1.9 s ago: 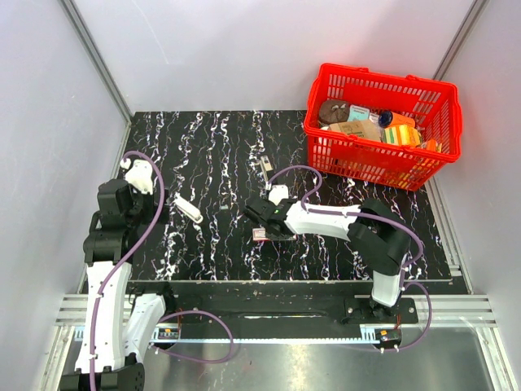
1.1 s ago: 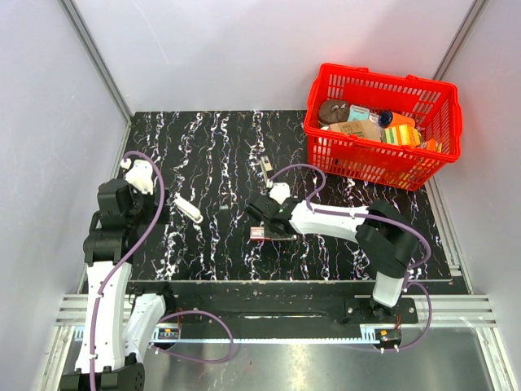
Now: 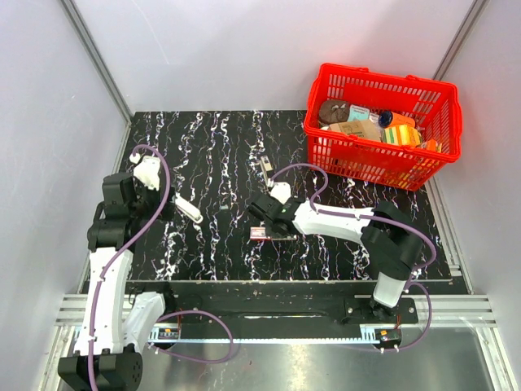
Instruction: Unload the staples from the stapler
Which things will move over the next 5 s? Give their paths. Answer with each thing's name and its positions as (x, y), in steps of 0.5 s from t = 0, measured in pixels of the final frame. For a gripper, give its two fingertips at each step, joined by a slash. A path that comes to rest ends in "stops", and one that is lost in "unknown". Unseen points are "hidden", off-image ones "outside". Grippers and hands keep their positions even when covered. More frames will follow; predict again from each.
small silver staple strip: (224, 208) (224, 208) (224, 208) (224, 208) (224, 208) (224, 208) (224, 208) (224, 208) (224, 208) (225, 206) (226, 179)
left gripper: (168, 221)/(172, 211) (168, 221)/(172, 211) (168, 221)/(172, 211) (173, 218)/(180, 208) (200, 220)/(214, 211) (213, 214)/(234, 203) (218, 211)/(237, 203) (220, 210)/(233, 205) (222, 210)/(229, 206) (223, 207)/(228, 205) (225, 180)/(227, 177)
right gripper: (272, 235)/(273, 230) (274, 235)/(274, 230) (274, 236)/(274, 231) (253, 220)/(253, 213) (255, 223)/(252, 212) (255, 228)/(252, 216) stops

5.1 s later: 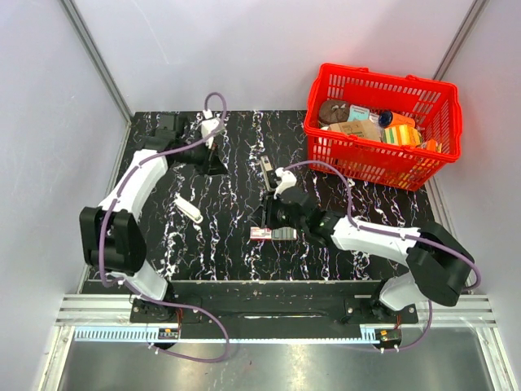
small silver staple strip: (226, 173) (237, 157) (244, 166) (244, 166) (242, 165) (241, 165) (240, 165) hidden hidden hidden hidden
left gripper: (225, 173)/(227, 171) (238, 158)/(238, 156) (245, 167)/(245, 164) (244, 166)/(244, 164) (243, 165)/(243, 162) (243, 164)/(243, 161) (242, 164)/(242, 161) (232, 173)/(235, 169) (223, 182)/(228, 178) (220, 186)/(226, 182) (219, 189)/(226, 185)
right gripper: (255, 226)/(251, 217) (245, 185)/(243, 179) (243, 172)/(243, 166) (242, 170)/(243, 165) (241, 171)/(242, 167) (238, 169)/(239, 165) (238, 169)/(239, 167) (256, 200)/(256, 197) (274, 230)/(274, 227) (277, 237)/(277, 233) (276, 237)/(276, 233)

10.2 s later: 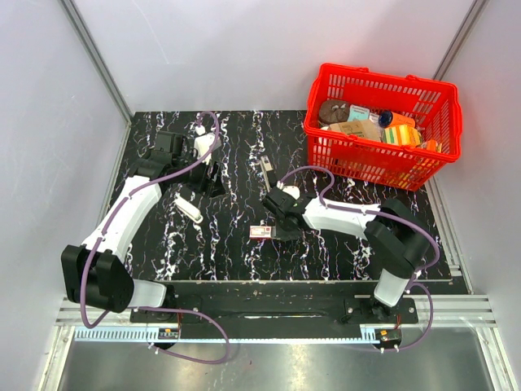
left gripper: (217, 195)/(225, 192) (217, 195)/(225, 192) (221, 207)/(231, 202) (232, 224)/(246, 214) (237, 233)/(254, 221) (239, 236)/(256, 225) (241, 236)/(257, 226) (241, 236)/(257, 226) (240, 236)/(257, 226) (235, 228)/(252, 219) (230, 221)/(246, 212)
right gripper: (281, 238)/(280, 231) (282, 239)/(281, 232) (295, 230)/(294, 224) (300, 231)/(299, 227) (297, 234)/(296, 231) (294, 234)/(294, 231) (292, 234)/(292, 231) (288, 232)/(288, 229) (285, 230)/(285, 226) stops

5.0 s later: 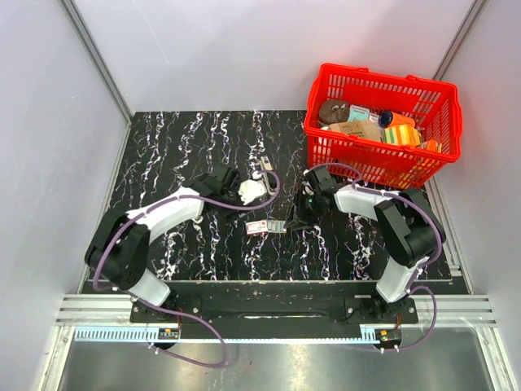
left gripper: (230, 220)/(246, 212) (232, 231)/(251, 220) (237, 242)/(259, 228) (241, 238)/(262, 224) (238, 236)/(259, 221) (238, 224)/(255, 210) (240, 216)/(254, 206) (241, 210)/(253, 201) (241, 207)/(252, 199) (243, 210)/(255, 203) (244, 213)/(257, 205)
right gripper: (285, 230)/(284, 226) (284, 212)/(282, 207) (282, 210)/(278, 205) (280, 218)/(275, 214) (276, 227)/(272, 224) (273, 234)/(268, 228) (270, 241)/(263, 229) (268, 246)/(258, 231) stops

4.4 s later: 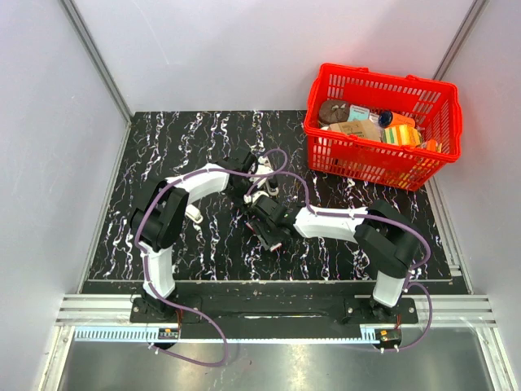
red and white staple box: (264, 234) (264, 234) (264, 234) (264, 234) (264, 235) (266, 238) (267, 239) (269, 241) (272, 244) stops
left gripper: (243, 209)/(255, 202) (244, 212)/(257, 205) (246, 216)/(259, 207) (247, 217)/(260, 208) (247, 218)/(260, 210) (247, 221)/(261, 213) (247, 222)/(261, 214) (247, 222)/(260, 215) (251, 231)/(258, 227) stops
right gripper: (267, 248)/(256, 231) (267, 247)/(256, 231) (268, 247)/(257, 231) (269, 248)/(258, 232) (269, 248)/(258, 233) (270, 251)/(259, 235) (271, 253)/(260, 242) (273, 254)/(264, 254) (284, 253)/(278, 247) (295, 263)/(292, 259) (293, 264)/(291, 260)

